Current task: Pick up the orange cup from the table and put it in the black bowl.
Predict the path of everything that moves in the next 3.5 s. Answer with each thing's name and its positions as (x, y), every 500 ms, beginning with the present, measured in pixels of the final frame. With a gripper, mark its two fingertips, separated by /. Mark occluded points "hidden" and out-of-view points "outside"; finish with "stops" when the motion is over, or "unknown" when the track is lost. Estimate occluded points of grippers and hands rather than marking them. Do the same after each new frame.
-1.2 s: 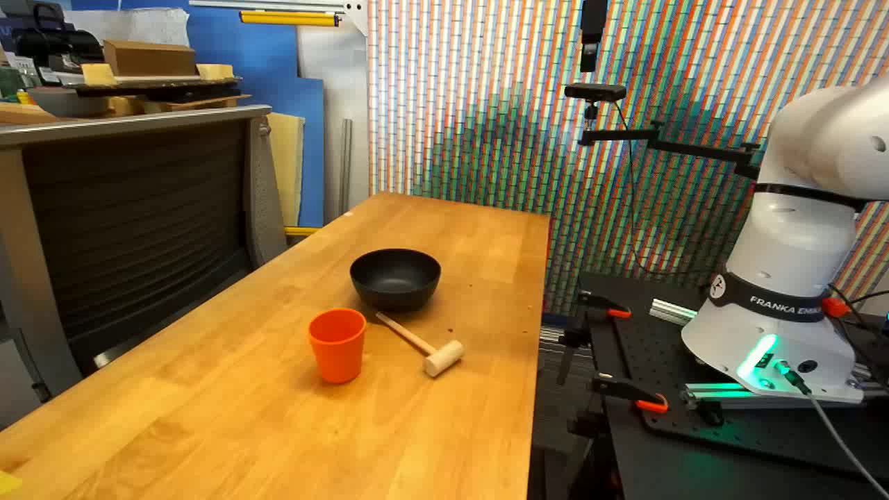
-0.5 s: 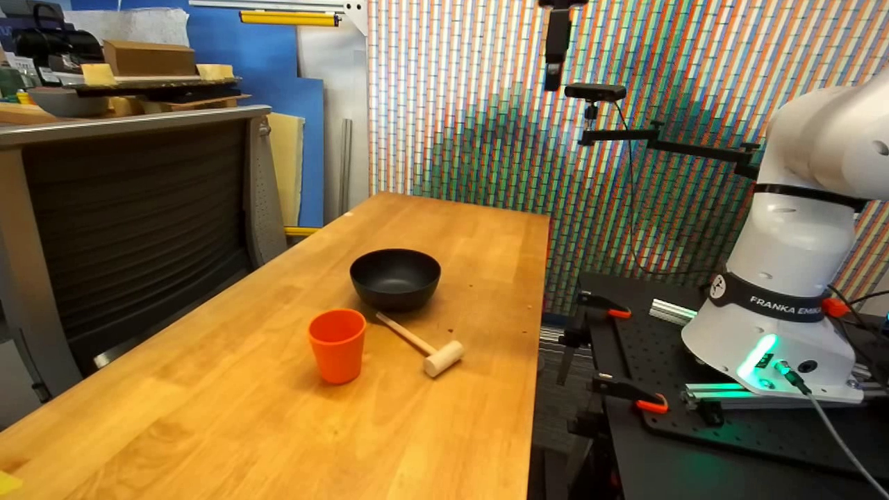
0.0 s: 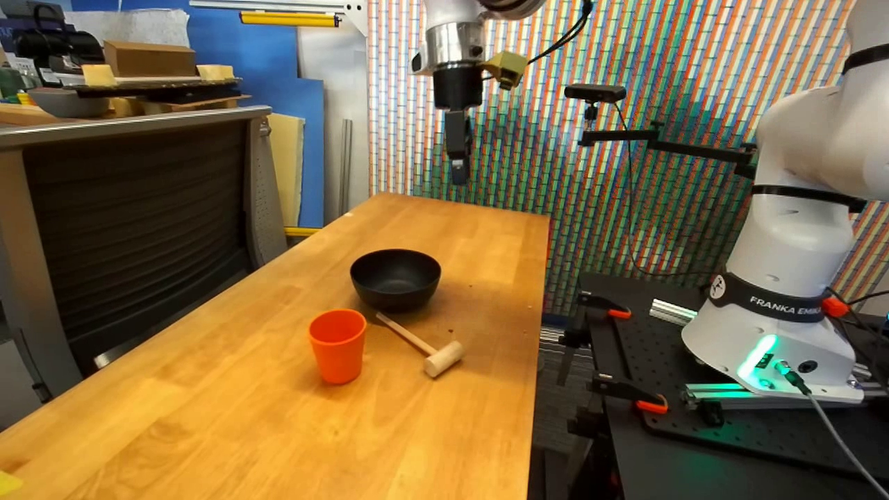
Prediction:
orange cup: (338, 346) (338, 346) (336, 344) (334, 341) (339, 317) (359, 289) (391, 275) (413, 265)
gripper: (465, 177)/(461, 184) (400, 248)/(396, 262) (350, 293)/(347, 313) (336, 311)/(332, 323) (357, 315)/(357, 315) (361, 234)/(360, 235) (412, 221)/(411, 222) (425, 258)/(423, 259)

